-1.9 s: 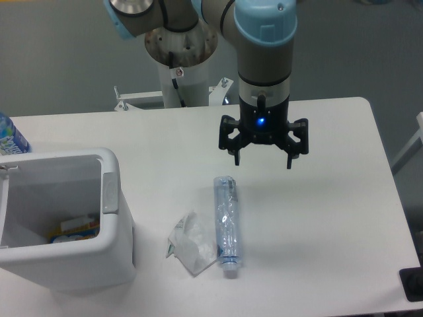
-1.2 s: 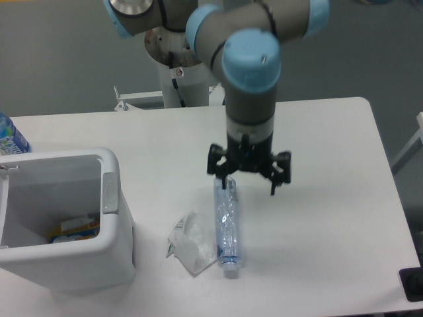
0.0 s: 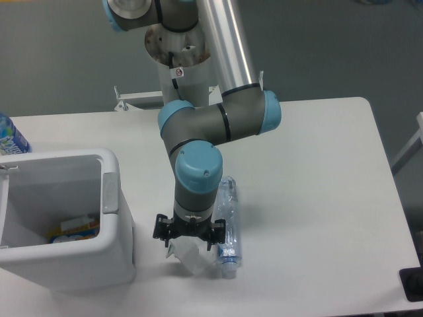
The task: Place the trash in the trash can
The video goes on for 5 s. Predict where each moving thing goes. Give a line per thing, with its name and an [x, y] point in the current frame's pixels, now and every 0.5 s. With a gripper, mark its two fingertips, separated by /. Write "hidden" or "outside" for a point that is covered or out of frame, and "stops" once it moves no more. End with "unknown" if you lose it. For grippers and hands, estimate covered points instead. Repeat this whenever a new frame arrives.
crumpled white plastic wrapper: [192, 244] [192, 244] [192, 244] [194, 245] [192, 247] [191, 251] [204, 255] [188, 237] [126, 203] [79, 207] [66, 211]
gripper: [206, 246]/[167, 243] [207, 248]/[170, 245] [202, 248]/[179, 247] [191, 246]/[191, 246] [188, 242]/[188, 242] [179, 242]/[179, 242] [200, 245]/[200, 245] [185, 223]/[185, 223] [107, 177]/[107, 177] [58, 185]/[58, 185] [51, 198]/[51, 198]

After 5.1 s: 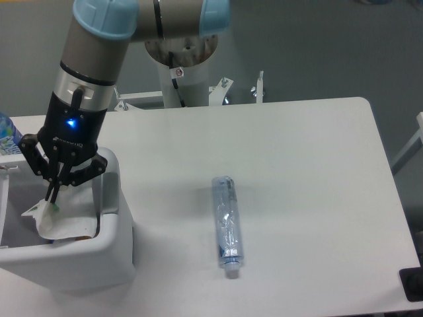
crumpled white plastic wrapper: [65, 212] [67, 212] [76, 225] [83, 234] stops
gripper: [52, 198]/[52, 198] [56, 199]/[55, 199] [77, 203]/[43, 193] [82, 202]/[36, 188] [96, 201]/[41, 185] [168, 199]/[110, 193] [257, 198]/[206, 202] [294, 213]/[248, 222] [307, 223]/[267, 237] [291, 246]/[249, 250] [270, 260]/[231, 261]

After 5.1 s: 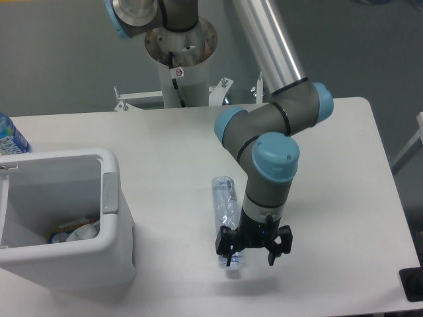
gripper: [270, 262]/[230, 263] [258, 267]/[220, 267] [253, 270]/[216, 270] [252, 270]/[215, 270] [249, 270]/[215, 270] [250, 271]/[217, 272] [246, 272]/[222, 273] [245, 272]/[223, 273] [243, 272]/[225, 273] [241, 272]/[227, 273] [243, 276]/[230, 277]

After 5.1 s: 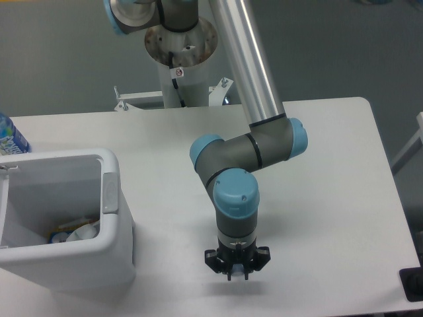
clear plastic bottle: [232, 228] [243, 236] [250, 239] [235, 226] [185, 206] [127, 189] [76, 180] [50, 192] [41, 202] [45, 210] [53, 219]
gripper: [244, 276]/[230, 277] [261, 282]/[246, 284] [279, 290]/[262, 294] [286, 269]/[265, 274] [189, 229]/[162, 228] [132, 202]/[104, 199] [56, 204]/[28, 198] [21, 226]/outside [5, 234]/outside [19, 255]/outside [46, 250]/outside

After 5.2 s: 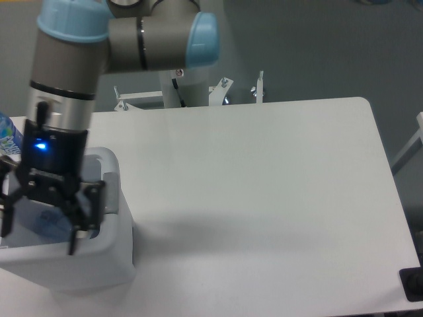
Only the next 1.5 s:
gripper: [58, 249]/outside [168, 246]/[106, 249] [255, 223]/[200, 234] [290, 173]/[244, 175]

